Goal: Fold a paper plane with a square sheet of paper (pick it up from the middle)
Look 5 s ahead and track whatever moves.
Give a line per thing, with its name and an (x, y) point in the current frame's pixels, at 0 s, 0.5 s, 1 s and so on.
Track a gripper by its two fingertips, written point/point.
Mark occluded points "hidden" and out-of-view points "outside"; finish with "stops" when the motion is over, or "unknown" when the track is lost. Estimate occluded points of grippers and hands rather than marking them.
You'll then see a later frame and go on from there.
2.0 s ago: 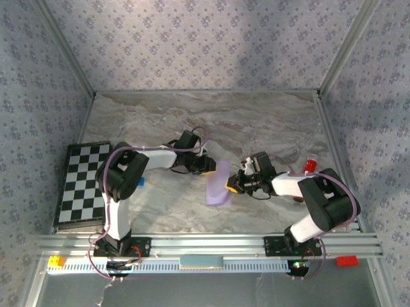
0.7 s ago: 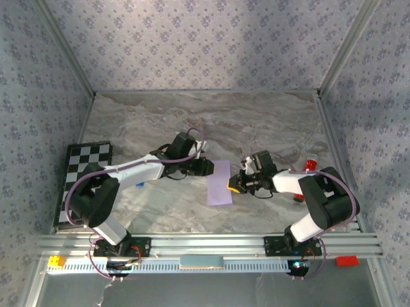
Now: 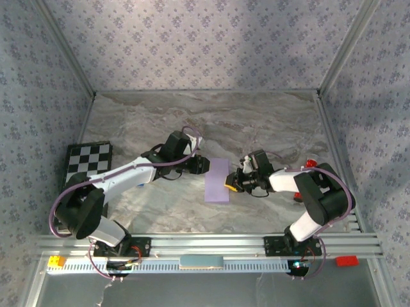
robot's left gripper: (205, 166)/(210, 167) (214, 182)/(219, 185) (221, 195)/(228, 205) (223, 194)/(230, 205) (225, 196)/(227, 199) (227, 195)/(227, 195) (223, 189)/(223, 189) (224, 187)/(224, 187) (223, 185)/(223, 185) stops
robot's right gripper: (224, 184)/(226, 185) (226, 184)/(226, 184) (226, 183)/(226, 184) (226, 183)/(226, 183) (226, 182)/(227, 183) (228, 178)/(231, 181) (237, 179)/(240, 181) (231, 191)/(231, 191) stops

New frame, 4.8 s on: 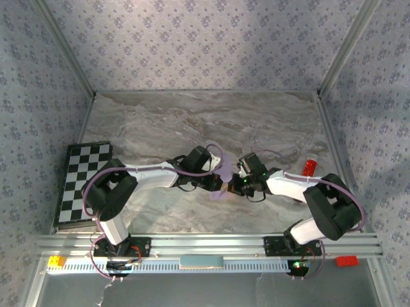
robot's left gripper: (222, 187)/(222, 187) (216, 185)/(216, 185) (215, 182)/(215, 182) stops
robot's right gripper: (228, 190)/(228, 190) (230, 190)/(230, 190) (231, 190)/(231, 190) (231, 190)/(231, 190) (231, 190)/(231, 190) (231, 190)/(231, 190) (231, 189)/(231, 189) (222, 178)/(222, 178) (220, 182)/(220, 182) (223, 181)/(223, 181) (228, 179)/(228, 179)

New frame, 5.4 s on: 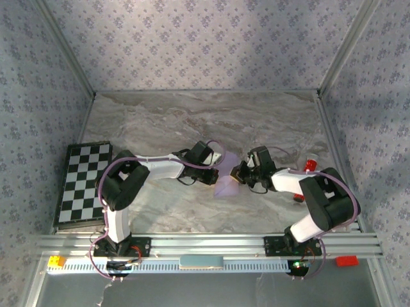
robot's left gripper: (216, 180)/(216, 180) (216, 180)/(216, 180) (216, 180)/(216, 180) (216, 180)/(216, 180) (213, 172)/(218, 173) (226, 182)/(226, 182) (227, 187)/(227, 187) (225, 188)/(225, 188) (222, 191)/(222, 191) (219, 192)/(219, 192) (227, 187)/(227, 187)

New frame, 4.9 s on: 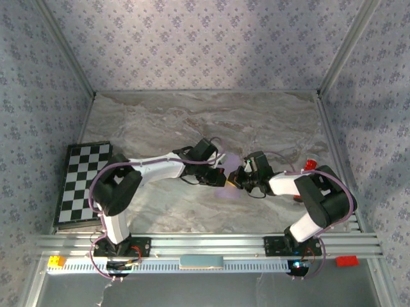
robot's left gripper: (225, 185)/(225, 185) (224, 192)/(224, 192) (218, 196)/(218, 196) (212, 199)/(212, 199) (225, 186)/(225, 186) (220, 193)/(220, 193) (220, 193)/(220, 193) (220, 194)/(220, 194) (220, 194)/(220, 194) (222, 192)/(222, 192) (224, 192)/(224, 192)
robot's right gripper: (228, 180)/(228, 180) (228, 180)/(228, 180) (228, 180)/(228, 180) (229, 180)/(229, 180) (229, 180)/(230, 180) (230, 180)/(230, 180) (225, 183)/(225, 183) (240, 174)/(240, 174) (229, 175)/(229, 175) (230, 180)/(230, 180) (230, 179)/(231, 180)

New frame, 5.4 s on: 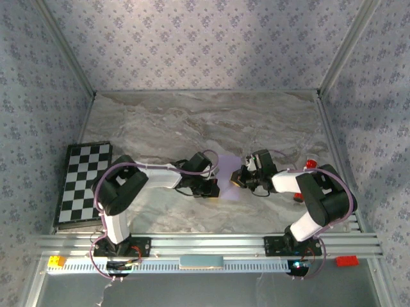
purple folded paper: (229, 177) (228, 177) (228, 178) (228, 178) (228, 177) (228, 176) (228, 176) (229, 176) (229, 175) (233, 171) (249, 163)
robot's left gripper: (218, 197)/(218, 197) (214, 191)/(214, 191) (224, 177)/(224, 177) (220, 183)/(220, 183) (220, 183)/(220, 183) (220, 183)/(220, 183) (220, 183)/(220, 183) (220, 183)/(220, 183) (221, 183)/(221, 183) (207, 173)/(211, 173) (178, 173)/(185, 172)
robot's right gripper: (231, 180)/(231, 180) (229, 177)/(229, 178) (238, 180)/(240, 182) (235, 192)/(240, 195) (233, 191)/(239, 195) (229, 187)/(235, 191) (228, 177)/(234, 182) (230, 175)/(234, 179) (233, 176)/(234, 177) (237, 168)/(237, 168) (252, 160)/(253, 160)

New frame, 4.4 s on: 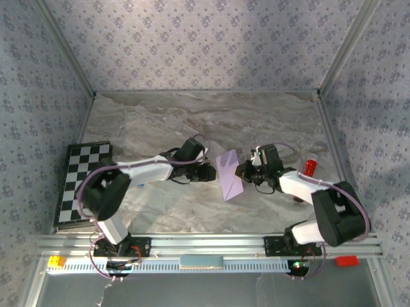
purple folded paper: (229, 173) (249, 162) (250, 168) (225, 177) (219, 177) (220, 177) stops
robot's left gripper: (211, 178)/(215, 177) (181, 173)/(188, 172) (163, 170)/(172, 168) (154, 174)/(163, 170) (175, 178)/(183, 176) (193, 176)/(199, 174) (194, 177)/(200, 174) (197, 177)/(203, 174) (205, 178)/(210, 176) (208, 181)/(213, 178) (210, 181)/(213, 179)
robot's right gripper: (235, 173)/(235, 173) (250, 161)/(250, 161) (245, 164)/(246, 164) (211, 178)/(216, 176) (224, 174)/(226, 174) (228, 179)/(228, 179) (229, 181)/(229, 181) stops

